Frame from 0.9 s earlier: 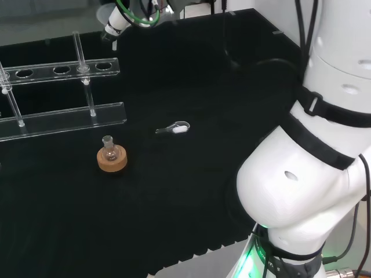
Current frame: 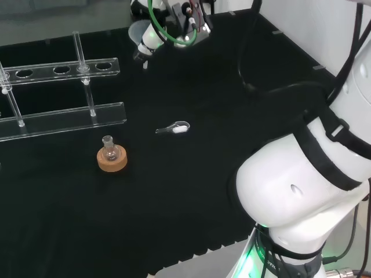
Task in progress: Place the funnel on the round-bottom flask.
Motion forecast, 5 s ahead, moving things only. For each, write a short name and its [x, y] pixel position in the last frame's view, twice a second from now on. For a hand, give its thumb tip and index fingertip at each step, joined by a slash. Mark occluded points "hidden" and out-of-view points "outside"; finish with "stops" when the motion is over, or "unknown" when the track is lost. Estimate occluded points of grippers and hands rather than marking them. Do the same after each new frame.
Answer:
translucent plastic funnel: [144, 41] [137, 58] [130, 71] [125, 82] [118, 90] [111, 98] [105, 104] [105, 110] [108, 111] [107, 112] [106, 114]
white and black robot hand: [137, 58]/[152, 45] [130, 74]/[145, 61] [123, 87]/[137, 74] [117, 98]/[132, 85] [110, 105]/[126, 92] [103, 113]/[119, 100] [96, 119]/[113, 106] [96, 124]/[112, 111] stops

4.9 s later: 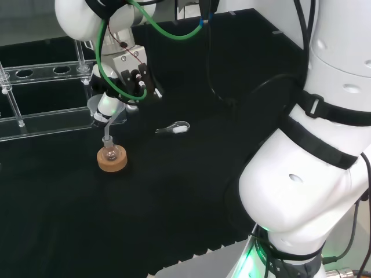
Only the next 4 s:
translucent plastic funnel: [106, 114] [106, 116] [106, 123] [108, 125] [107, 126] [107, 127] [109, 124] [111, 125] [112, 126]
white and black robot hand: [96, 125]/[113, 113] [96, 127]/[113, 115] [94, 134]/[112, 122] [97, 136]/[114, 124] [96, 138]/[113, 126] [95, 138]/[112, 127] [96, 136]/[115, 125] [95, 133]/[115, 124] [94, 132]/[115, 123]

